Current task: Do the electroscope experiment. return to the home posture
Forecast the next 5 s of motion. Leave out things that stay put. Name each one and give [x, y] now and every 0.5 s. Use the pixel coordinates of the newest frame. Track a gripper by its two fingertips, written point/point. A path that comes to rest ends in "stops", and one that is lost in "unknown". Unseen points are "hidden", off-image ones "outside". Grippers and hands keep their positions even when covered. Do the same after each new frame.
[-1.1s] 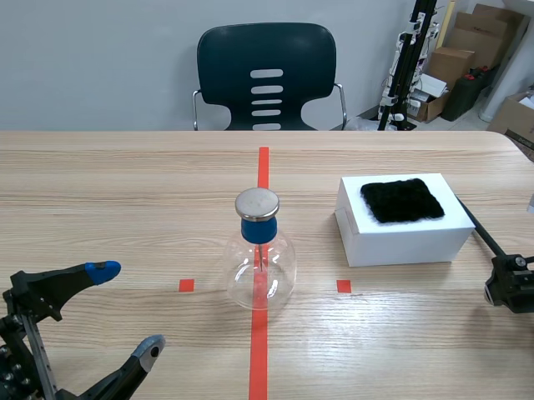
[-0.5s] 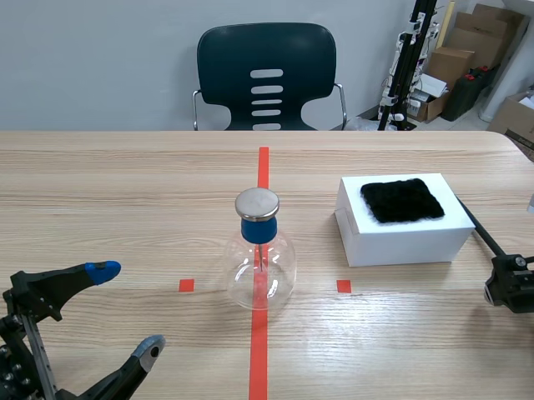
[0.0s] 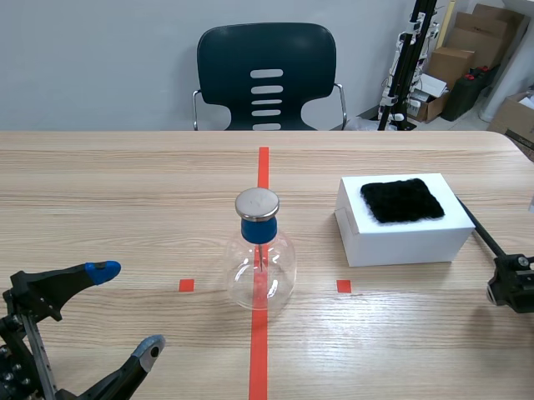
robot's left gripper: [124, 282]/[160, 347] [124, 282]/[160, 347] [56, 238]/[94, 292] [28, 202]/[72, 264] [33, 192]/[101, 257] [24, 194]/[103, 254] [24, 194]/[103, 254] [24, 194]/[103, 254] [24, 194]/[103, 254] [27, 208]/[104, 267] [27, 209]/[104, 268]
robot's right gripper: [495, 296]/outside [522, 239]/outside outside outside [510, 312]/outside [455, 354]/outside [445, 383]/[532, 297] [424, 375]/[513, 287] [424, 374]/[513, 286] stops

